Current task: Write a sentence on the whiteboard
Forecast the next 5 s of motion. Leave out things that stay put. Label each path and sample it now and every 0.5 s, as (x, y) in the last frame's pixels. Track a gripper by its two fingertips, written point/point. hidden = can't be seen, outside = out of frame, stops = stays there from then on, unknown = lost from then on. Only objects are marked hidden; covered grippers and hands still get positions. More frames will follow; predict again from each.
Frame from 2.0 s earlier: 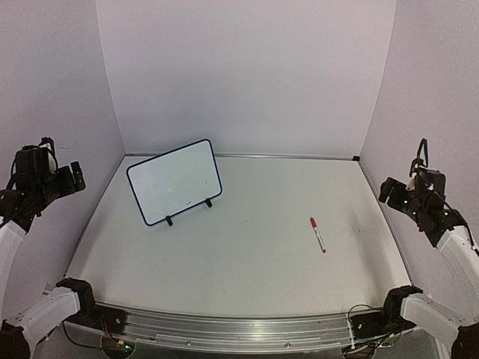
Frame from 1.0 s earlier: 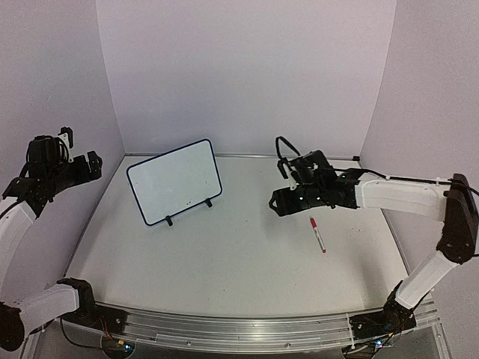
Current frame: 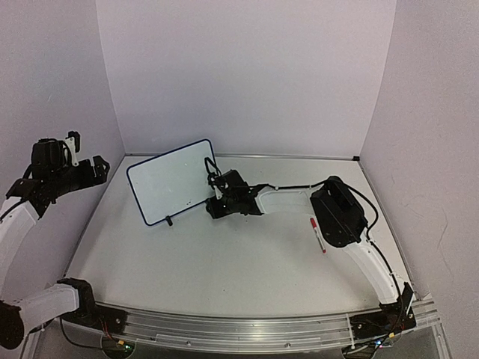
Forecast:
blue-framed whiteboard: (176, 182) (186, 181) (196, 181) (214, 188) (229, 194) (233, 196) (233, 196) (233, 196) (233, 196) (227, 197) (226, 197)
left gripper: (109, 168)/(109, 165) (110, 168)/(110, 166) (111, 168)/(111, 166) (112, 168)/(111, 166) (112, 169)/(112, 166) (116, 170)/(116, 168) (130, 174)/(130, 172) (145, 185)/(145, 182) (144, 185)/(144, 182) (143, 185)/(143, 182) (141, 185)/(141, 183)
right gripper: (208, 208)/(208, 202) (211, 212)/(211, 206) (214, 216)/(213, 210) (229, 227)/(228, 221) (243, 236)/(242, 229) (251, 234)/(251, 227) (267, 208)/(267, 205) (267, 202)/(267, 199) (262, 194)/(262, 192) (253, 198)/(253, 196) (280, 209)/(280, 205)

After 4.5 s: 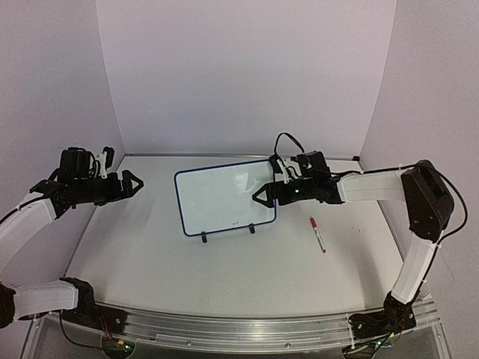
white marker pen: (318, 236) (318, 236) (318, 236) (318, 236) (319, 236) (318, 234) (308, 228) (268, 240) (250, 245) (248, 250) (249, 250)
red marker cap: (313, 222) (313, 222) (313, 222) (313, 222) (313, 222) (314, 221) (302, 214) (255, 225) (232, 231) (229, 238) hidden
left gripper: (143, 185)/(143, 182) (140, 185)/(140, 183) (138, 186)/(138, 184) (139, 187)/(139, 184) (140, 187)/(140, 185) (145, 189)/(145, 186) (171, 209)/(169, 200) (212, 244)/(205, 213) (229, 257)/(223, 223) (233, 257)/(229, 232) (235, 254)/(233, 244)
right gripper: (252, 198)/(252, 196) (283, 210)/(282, 206) (313, 222)/(312, 216) (316, 230)/(319, 224) (317, 237)/(323, 232) (318, 238)/(322, 236) (308, 236)/(311, 234) (273, 249)/(271, 246) (256, 253)/(253, 250) (255, 257)/(252, 253) (259, 261)/(252, 252)

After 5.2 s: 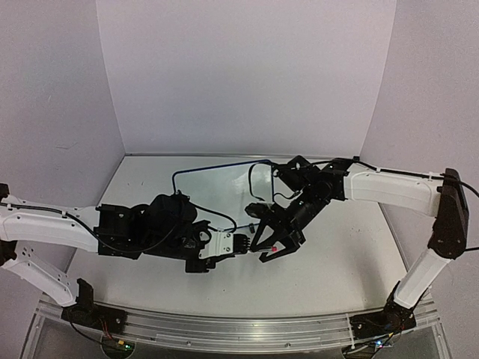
white marker pen: (249, 250) (247, 240) (246, 239) (246, 240) (246, 241) (246, 242) (248, 241) (253, 234) (275, 214) (295, 211) (316, 207)
left gripper: (235, 253)/(234, 248) (234, 251)/(231, 243) (233, 252)/(230, 244) (232, 254)/(229, 245) (231, 255)/(228, 247) (232, 257)/(229, 248) (234, 255)/(231, 247) (238, 250)/(235, 242) (233, 251)/(230, 244) (224, 254)/(224, 248) (215, 258)/(218, 252)
right gripper: (261, 261)/(251, 250) (280, 242)/(265, 237) (276, 243)/(262, 239) (270, 247)/(257, 243) (263, 250)/(251, 247) (253, 247)/(246, 243) (249, 239)/(246, 236) (256, 231)/(253, 227) (279, 211)/(277, 207) (299, 209)/(297, 204) (318, 206)/(316, 201)

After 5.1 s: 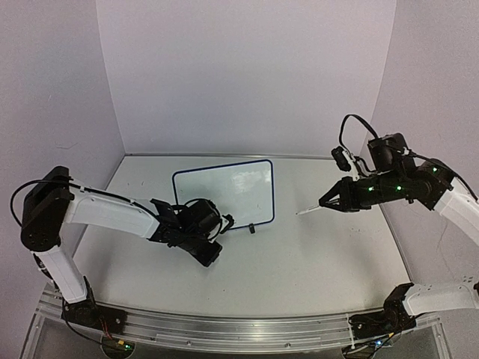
white marker pen: (319, 206) (317, 207) (315, 205) (308, 205) (295, 211) (266, 210) (234, 198) (223, 193) (213, 188) (207, 182) (203, 181)
left gripper: (214, 258)/(217, 253) (219, 261)/(224, 254) (220, 258)/(229, 249) (202, 224)/(209, 218) (170, 185)/(172, 182) (167, 174)/(167, 171) (173, 176)/(174, 173) stops
right gripper: (320, 206)/(319, 201) (319, 206)/(317, 201) (316, 205)/(315, 200) (309, 204)/(308, 200) (295, 210)/(294, 207) (264, 210)/(263, 206) (231, 198)/(231, 195) (220, 194)/(219, 191) (210, 189)/(209, 186) (203, 183)/(202, 180) (199, 182)/(198, 178)

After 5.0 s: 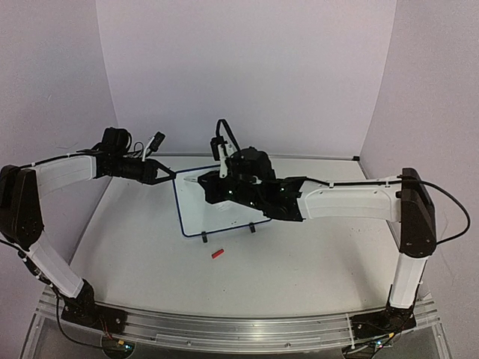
white marker pen: (203, 181) (199, 179) (199, 181) (199, 181) (200, 181) (201, 180) (201, 180) (200, 182) (200, 185) (200, 188) (203, 197)
right gripper: (198, 182)/(198, 178) (195, 180)/(194, 176) (194, 182)/(194, 178) (195, 182)/(194, 178) (196, 181)/(196, 178) (197, 181)/(197, 177) (198, 181)/(197, 177) (197, 183)/(196, 179) (196, 185)/(196, 182) (196, 189)/(196, 185) (198, 197)/(198, 193)

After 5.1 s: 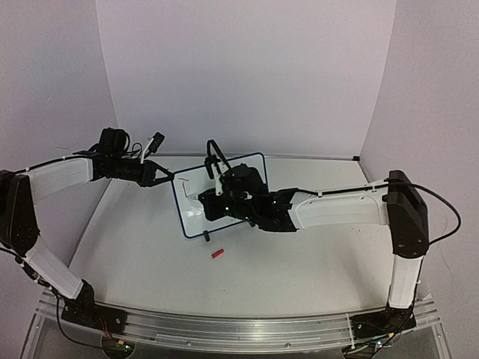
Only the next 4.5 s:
white marker pen: (204, 199) (211, 186) (211, 185) (208, 188) (207, 189) (209, 194) (210, 192) (209, 190) stops
right gripper: (198, 199)/(198, 195) (206, 186)/(205, 182) (207, 185)/(206, 182) (204, 188)/(203, 185) (202, 190)/(201, 186) (204, 195)/(204, 191) (206, 194)/(205, 190) (205, 191)/(204, 187) stops

